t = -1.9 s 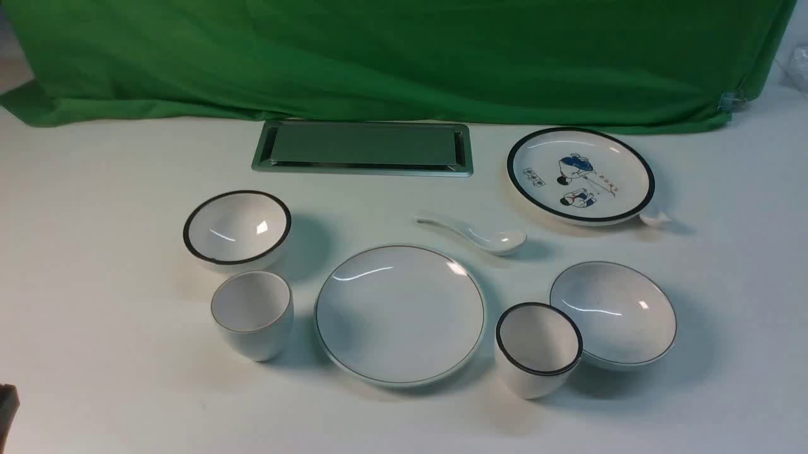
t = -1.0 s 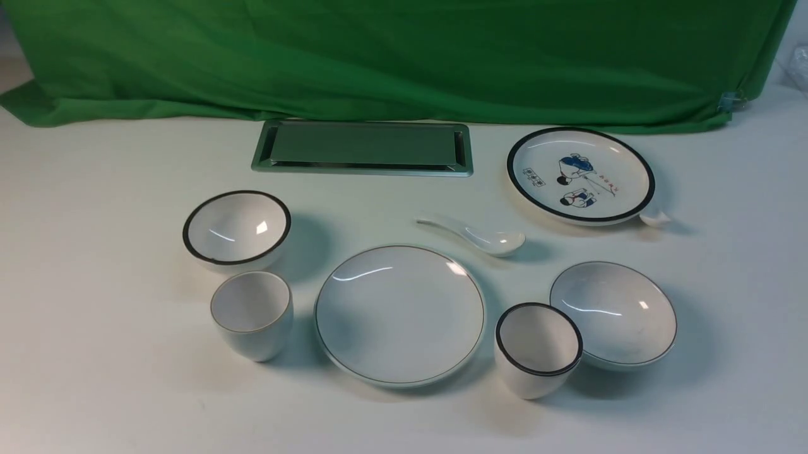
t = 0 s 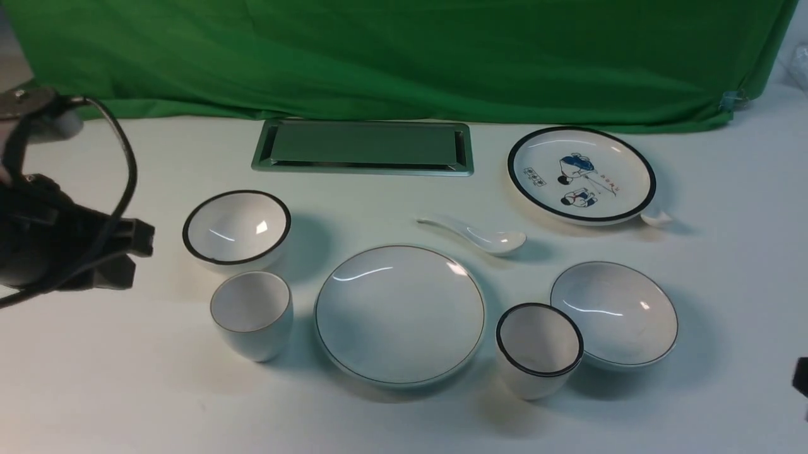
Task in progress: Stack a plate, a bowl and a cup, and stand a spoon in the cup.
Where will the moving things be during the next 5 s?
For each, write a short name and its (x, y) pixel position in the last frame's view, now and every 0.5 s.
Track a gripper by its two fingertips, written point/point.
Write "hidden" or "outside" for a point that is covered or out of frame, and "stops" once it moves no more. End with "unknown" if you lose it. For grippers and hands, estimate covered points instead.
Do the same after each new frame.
white bowl with thin rim: (614, 315) (614, 315) (549, 302) (484, 289) (419, 276) (411, 290) (402, 305) (399, 310) stops
white cup with thin rim: (252, 315) (252, 315) (252, 315) (252, 315) (252, 315) (252, 315) (252, 315) (252, 315) (284, 258) (366, 253) (398, 281)
robot's left gripper: (119, 271)/(122, 271) (112, 269)/(114, 268) (80, 238)/(83, 237) (78, 237)/(81, 237) (79, 233)/(82, 233) (107, 237)/(110, 237) (199, 308)/(202, 308) (188, 301)/(241, 298) (214, 297)/(219, 296) (379, 240)/(383, 240) (369, 278)/(374, 279)
robot's right gripper: (806, 315)/outside (664, 259)/(692, 258) (619, 283)/(637, 282) (657, 168)/(665, 168) (438, 220)/(445, 219) (412, 255)/(433, 251) (524, 105)/(557, 92) (600, 63)/(631, 52) (598, 66)/(629, 55) (504, 132)/(526, 119) (485, 149)/(505, 137)

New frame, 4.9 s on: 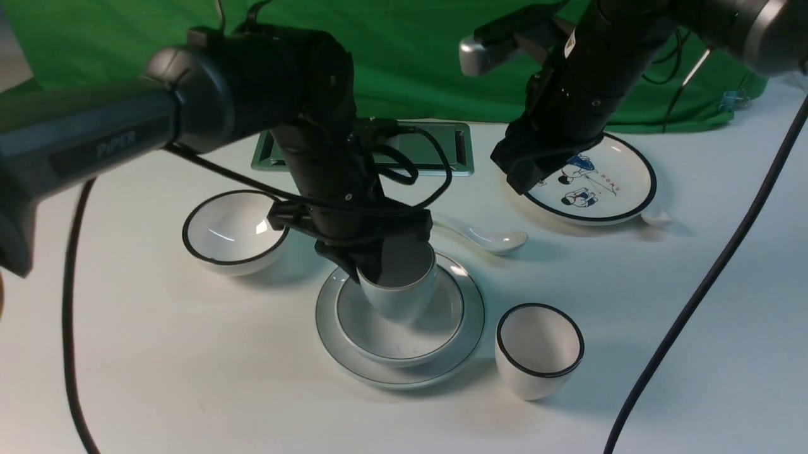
white ceramic spoon: (477, 236) (477, 236) (477, 236) (482, 187) (486, 139) (491, 91) (433, 159) (387, 222) (392, 255) stops
robot's left gripper: (370, 275)/(374, 276) (358, 273)/(392, 276) (310, 120)/(312, 120) (287, 93)/(288, 93) (285, 94)/(285, 94) (195, 75)/(195, 75) (112, 140)/(112, 140) (99, 136)/(99, 136) (98, 136)/(98, 136) (41, 144)/(42, 144) outside
robot's right gripper: (485, 152)/(506, 140) (463, 151)/(492, 132) (430, 197)/(461, 175) (406, 212)/(431, 190) (431, 64)/(444, 57) outside (364, 97)/(384, 91) (362, 146)/(379, 140) (356, 154)/(384, 146) (505, 108)/(508, 106) outside

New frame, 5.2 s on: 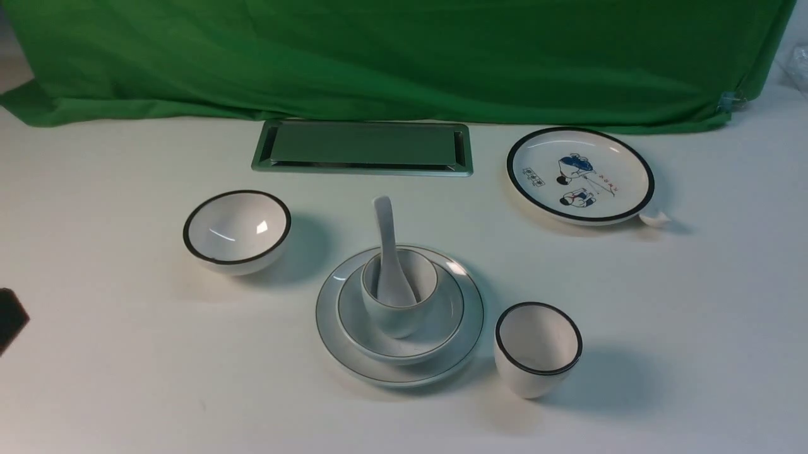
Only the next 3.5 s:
robot's left gripper: outside (34, 303)/(35, 303) outside (15, 398)/(15, 398) outside stops

